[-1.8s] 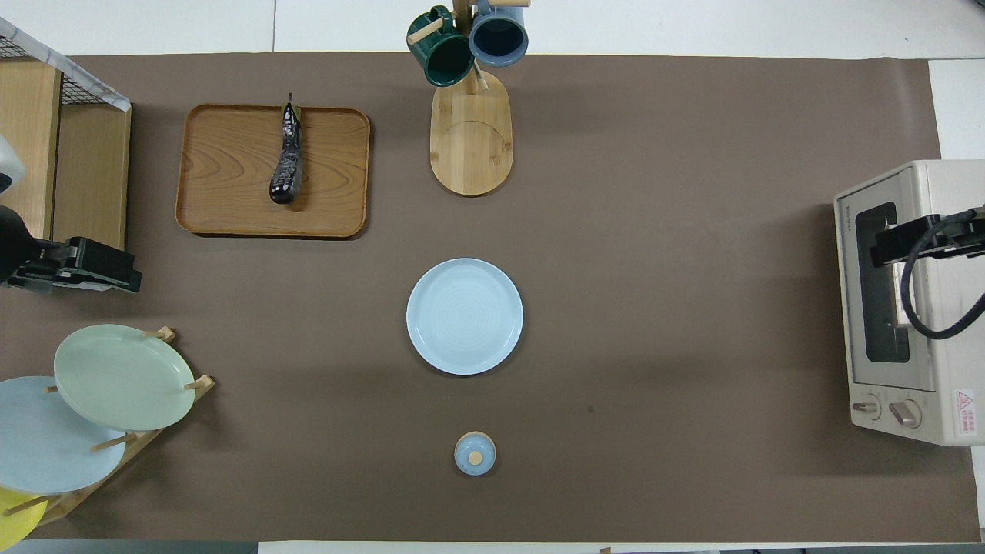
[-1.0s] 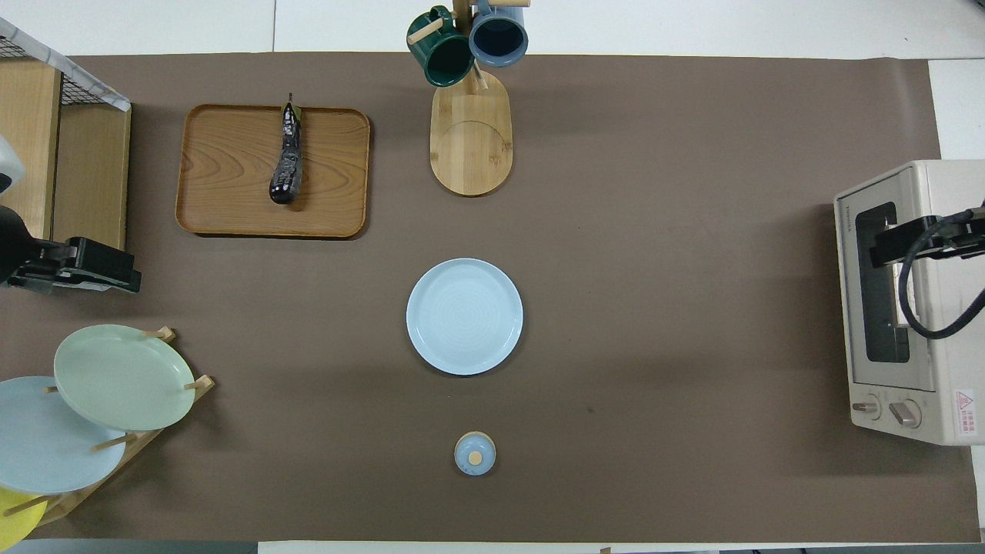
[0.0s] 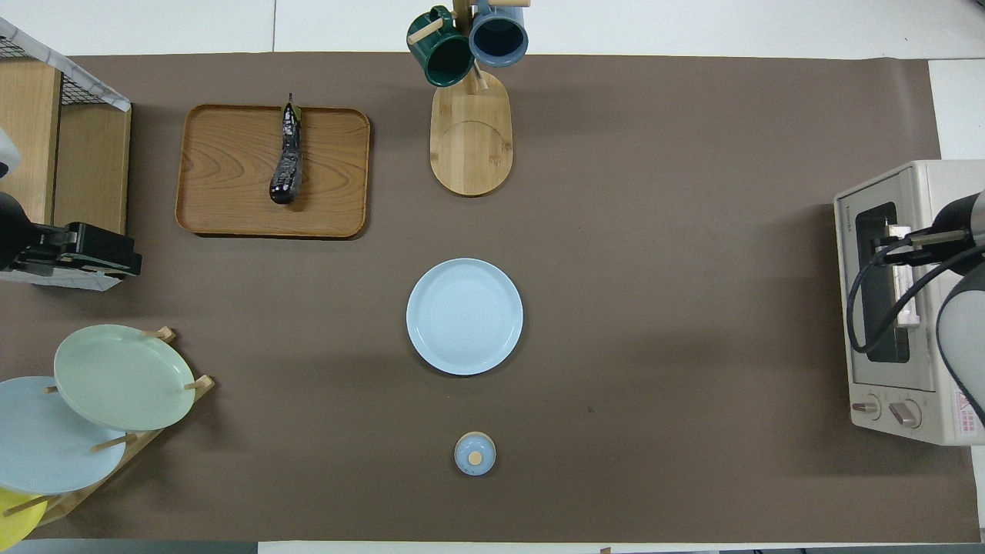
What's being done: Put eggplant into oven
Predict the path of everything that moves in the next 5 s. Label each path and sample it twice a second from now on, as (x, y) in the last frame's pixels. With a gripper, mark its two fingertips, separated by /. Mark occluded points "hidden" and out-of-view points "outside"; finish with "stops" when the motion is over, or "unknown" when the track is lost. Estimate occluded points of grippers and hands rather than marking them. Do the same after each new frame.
dark purple eggplant: (286, 157) (286, 157) (286, 157) (286, 157) (286, 157) (286, 157) (287, 154) (324, 199) (396, 260) (448, 294) (459, 306)
oven door with glass window: (883, 282) (883, 282) (883, 282) (883, 282) (877, 282) (858, 282) (837, 283) (825, 284) (813, 286) (808, 288) (802, 289)
robot's left gripper: (130, 263)/(47, 265) (184, 225)/(113, 227) (265, 194)/(206, 193) (308, 187)/(257, 181) (306, 185)/(255, 174) (302, 188)/(267, 180) (299, 183)/(276, 178) (308, 221)/(282, 215) (406, 287)/(379, 281) (462, 331)/(437, 325) (473, 341)/(449, 335)
robot's right gripper: (884, 256)/(883, 256) (906, 267)/(905, 267) (906, 273)/(905, 273) (902, 275)/(902, 275) (894, 275)/(893, 275) (856, 275)/(855, 275) (814, 278)/(813, 278) (786, 280)/(785, 280) (767, 282)/(766, 282) (756, 284)/(755, 284) (739, 287)/(739, 287)

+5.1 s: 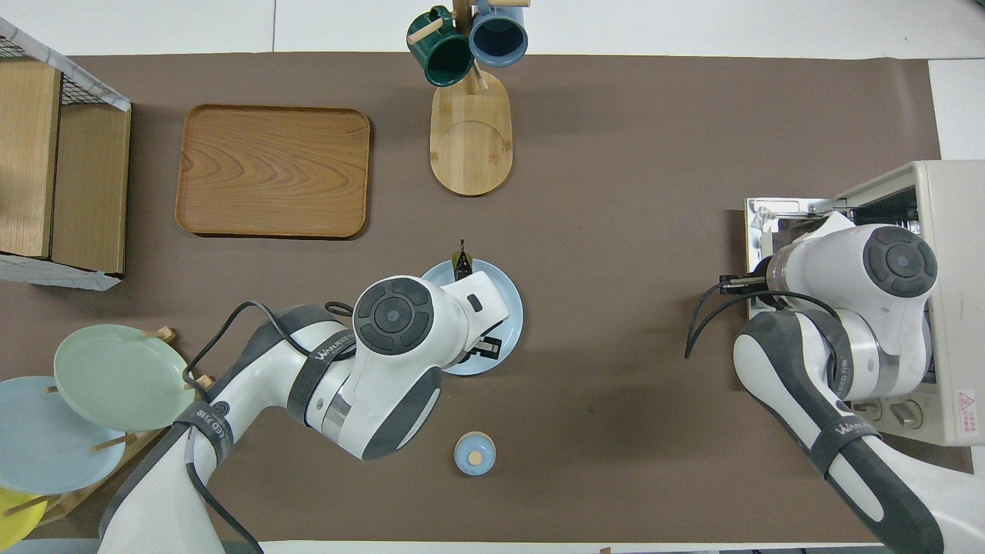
dark purple eggplant: (460, 308) (462, 315) (462, 315) (462, 315) (462, 315) (462, 315) (462, 315) (462, 315) (469, 312) (499, 298) (571, 286)
light blue plate: (465, 315) (465, 315) (465, 315) (465, 315) (465, 315) (465, 315) (465, 315) (465, 315) (472, 312) (502, 299) (574, 288)
robot's left gripper: (473, 341)/(449, 336) (465, 324)/(410, 314) (357, 254)/(295, 250) (240, 225)/(173, 227) (181, 243)/(105, 247) (157, 264)/(74, 267) (156, 264)/(74, 264) (155, 258)/(73, 258) (149, 256)/(66, 255) (145, 256)/(61, 254) (138, 256)/(54, 254)
robot's right gripper: (738, 287)/(737, 287) (724, 294)/(723, 294) (668, 292)/(662, 292) (543, 320)/(518, 320) (417, 341)/(378, 337) (403, 307)/(380, 305) (408, 314)/(387, 314) (417, 317)/(397, 318) (416, 321)/(406, 321) (424, 321)/(422, 321) (505, 269)/(503, 269)

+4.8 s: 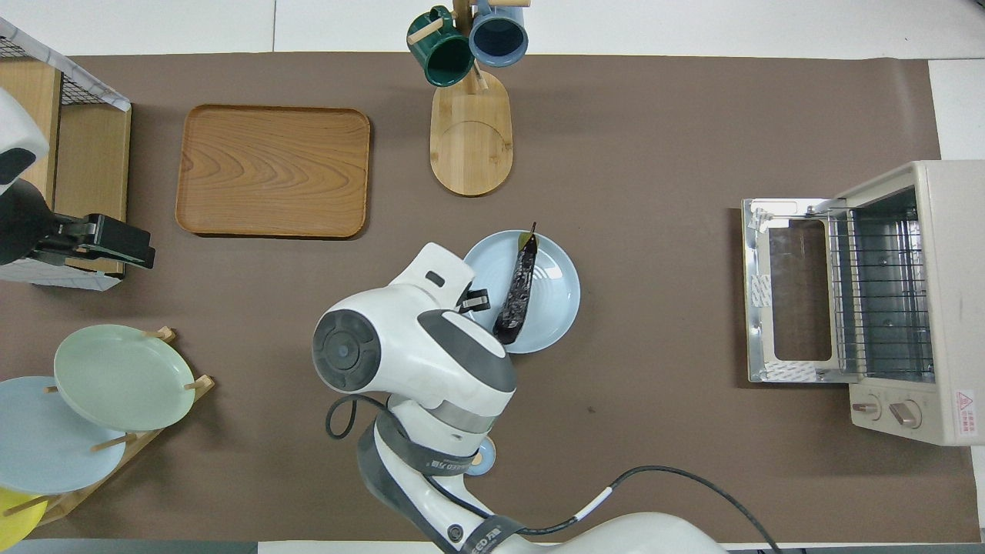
dark purple eggplant: (517, 289) (662, 281) hidden hidden hidden hidden hidden hidden (880, 283) stops
light blue plate: (520, 291) (666, 284) hidden hidden (871, 283) (875, 285) (877, 288) hidden (877, 288) stops
robot's right gripper: (457, 300)/(456, 300) (605, 258)/(603, 259) (741, 289)/(739, 289) (796, 291)/(794, 291) (820, 293)/(818, 294) (830, 301)/(820, 303) (800, 290)/(791, 292) (720, 280)/(718, 280) (713, 287)/(712, 287) (732, 287)/(731, 287) (736, 285)/(735, 285)

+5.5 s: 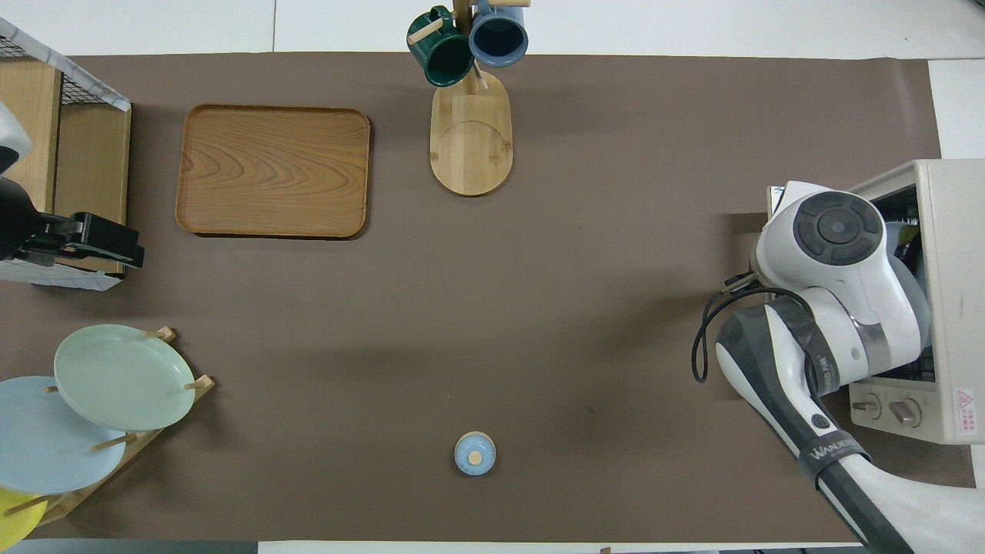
light blue plate: (877, 288) hidden hidden (928, 286) stops
oven door with glass window: (811, 286) (848, 283) (877, 282) stops
robot's right gripper: (760, 276)/(759, 277) (818, 269)/(816, 269) (896, 267)/(895, 267) (929, 255)/(925, 257) (919, 259)/(906, 261) (937, 260)/(865, 273) (963, 258)/(875, 271) (963, 258)/(875, 270) (962, 257)/(874, 269) (963, 257)/(875, 269) (950, 256)/(864, 263)

